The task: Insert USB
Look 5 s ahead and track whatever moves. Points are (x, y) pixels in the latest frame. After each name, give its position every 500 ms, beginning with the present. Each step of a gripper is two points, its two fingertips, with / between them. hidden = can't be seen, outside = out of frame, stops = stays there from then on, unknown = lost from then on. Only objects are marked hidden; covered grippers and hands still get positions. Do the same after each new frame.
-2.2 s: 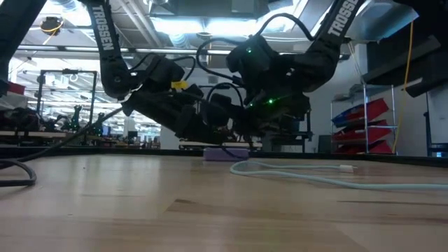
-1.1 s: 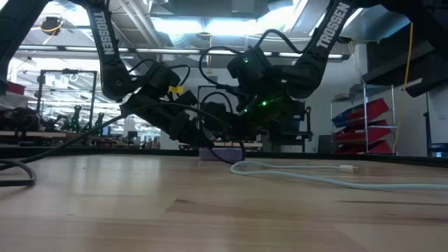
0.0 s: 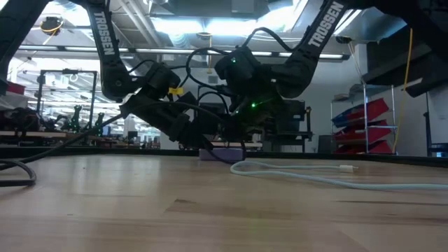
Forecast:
robot's right gripper: (227, 138)/(227, 138) (229, 141)/(229, 141) (228, 142)/(228, 142) (225, 146)/(225, 146) (226, 146)/(228, 146) (223, 145)/(227, 145) (215, 140)/(229, 140) (214, 136)/(231, 136) (214, 122)/(229, 123) (219, 135)/(229, 135) (214, 145)/(224, 146)

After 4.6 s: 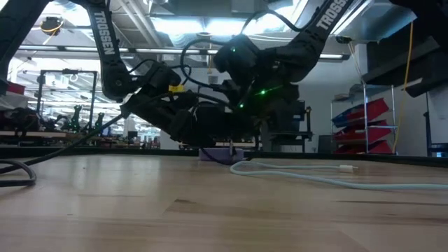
robot's right gripper: (220, 139)/(230, 139) (215, 147)/(225, 147) (223, 139)/(233, 140) (223, 146)/(235, 147) (225, 148)/(234, 148) (228, 145)/(228, 145) (237, 121)/(237, 121) (232, 119)/(232, 119) (226, 123)/(226, 123) (226, 124)/(226, 124) (228, 134)/(228, 134)

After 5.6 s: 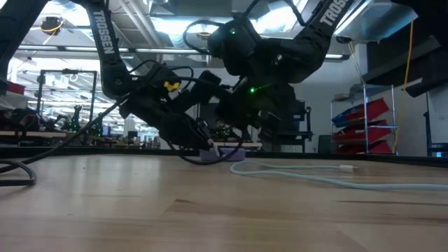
robot's right gripper: (225, 121)/(225, 121) (225, 121)/(228, 121) (214, 136)/(223, 137) (213, 143)/(219, 142) (210, 148)/(217, 146) (210, 147)/(216, 145) (212, 149)/(218, 145) (216, 152)/(222, 148) (214, 155)/(220, 151) (214, 157)/(219, 154) (216, 156)/(218, 155)

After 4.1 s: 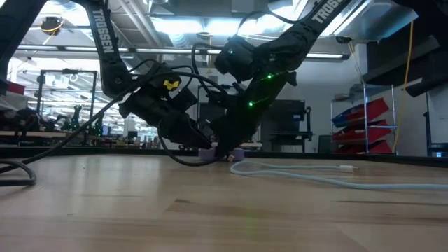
robot's right gripper: (216, 158)/(221, 154) (215, 157)/(219, 154) (216, 156)/(218, 155) (215, 149)/(218, 148) (216, 142)/(218, 142) (215, 149)/(217, 148) (215, 144)/(217, 144) (218, 145)/(222, 144) (217, 152)/(223, 152) (216, 154)/(221, 154) (221, 155)/(224, 155)

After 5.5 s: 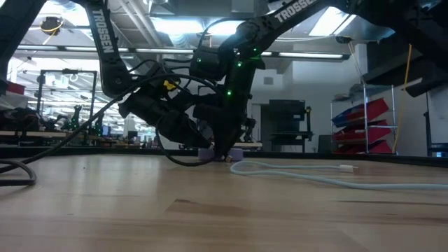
purple power bank: (221, 155) (221, 155) (221, 155) (221, 155) (221, 155) (221, 155) (221, 155) (220, 155) (219, 155) (213, 155) (210, 155)
black USB cable: (120, 97) (120, 97) (110, 94) (100, 91) (97, 94) (102, 96) (104, 103) (107, 104) (108, 107) (105, 109) (104, 109)
robot's left gripper: (212, 148)/(209, 148) (212, 148)/(209, 148) (210, 137)/(203, 130) (208, 129)/(199, 125) (207, 124)/(201, 122) (209, 138)/(210, 138) (210, 144)/(213, 143) (213, 146)/(218, 144) (214, 150)/(213, 148) (206, 146)/(199, 143) (203, 148)/(194, 149)
robot's right gripper: (219, 158)/(221, 157) (223, 158)/(223, 158) (232, 132)/(232, 132) (213, 134)/(213, 134) (218, 119)/(218, 119) (212, 109)/(212, 109) (223, 119)/(223, 119) (226, 119)/(226, 119) (227, 120)/(227, 120) (221, 122)/(221, 122) (215, 122)/(215, 122)

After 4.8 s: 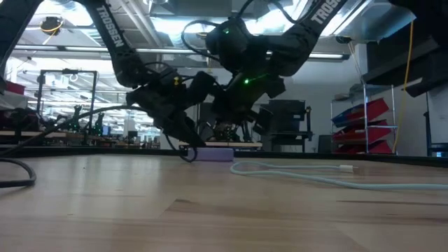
purple power bank: (211, 155) (209, 155) (219, 155) (229, 155) (232, 155) (234, 155) (233, 155) (232, 155) (232, 155) (233, 155) (237, 155)
black USB cable: (104, 109) (103, 109) (108, 109) (113, 109) (116, 109) (118, 110) stops
robot's left gripper: (204, 147)/(197, 146) (202, 149)/(194, 150) (214, 148)/(209, 152) (219, 148)/(219, 152) (222, 149)/(225, 154) (224, 148)/(229, 153) (224, 148)/(230, 154) (222, 149)/(228, 157) (222, 149)/(228, 157) (224, 149)/(229, 156) (227, 148)/(233, 155)
robot's right gripper: (219, 120)/(219, 120) (214, 126)/(214, 126) (237, 128)/(237, 128) (235, 128)/(235, 128) (237, 125)/(237, 125) (239, 123)/(239, 123) (243, 125)/(243, 125) (242, 130)/(242, 130) (238, 131)/(238, 131) (240, 122)/(240, 122) (246, 129)/(246, 129)

